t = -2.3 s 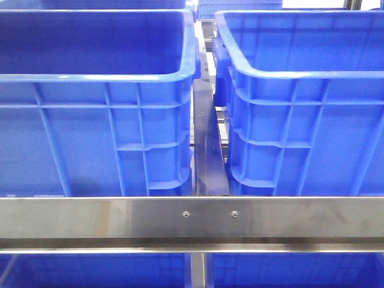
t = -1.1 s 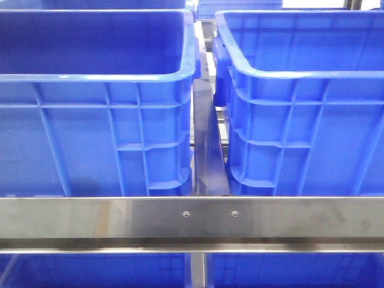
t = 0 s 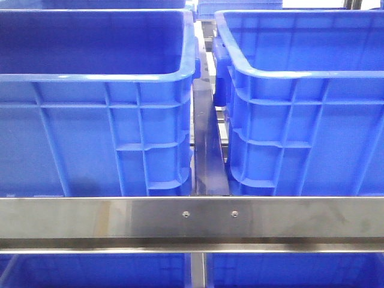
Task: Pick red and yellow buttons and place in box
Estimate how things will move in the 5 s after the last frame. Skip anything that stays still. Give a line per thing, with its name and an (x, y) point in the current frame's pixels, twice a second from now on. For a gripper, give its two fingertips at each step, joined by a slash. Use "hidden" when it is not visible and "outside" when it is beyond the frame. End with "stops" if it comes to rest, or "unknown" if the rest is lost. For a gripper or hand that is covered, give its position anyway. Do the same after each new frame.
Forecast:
left gripper: outside (23, 46)/(72, 40) (50, 76)/(96, 72) (72, 101)/(110, 99) (81, 109)/(105, 107) (84, 73)/(102, 71) (87, 15)/(103, 13) outside outside outside outside

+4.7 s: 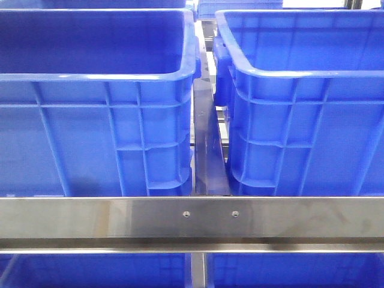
right gripper: outside outside outside outside outside outside outside outside outside (318, 50)/(341, 50) (309, 62)/(333, 62)

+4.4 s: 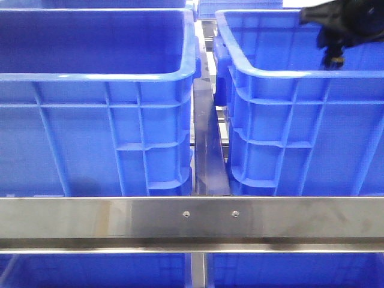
red button: (334, 52) hidden hidden hidden (314, 78) stops
right gripper: (320, 47)/(343, 47) (311, 60)/(334, 60) (302, 73)/(326, 73) (292, 85)/(324, 85) (293, 55)/(329, 55) outside outside outside outside outside outside

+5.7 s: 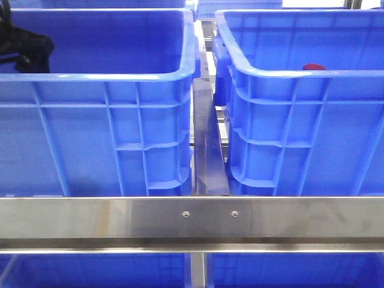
left gripper: (0, 97)/(41, 95) (10, 107)/(38, 104) (14, 89)/(32, 85) (10, 55)/(26, 49) outside outside outside outside outside outside outside

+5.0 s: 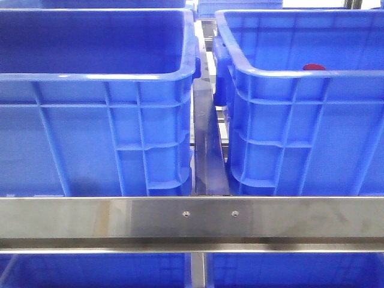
yellow button: hidden hidden hidden hidden hidden (381, 58) (377, 75) (373, 79) stops

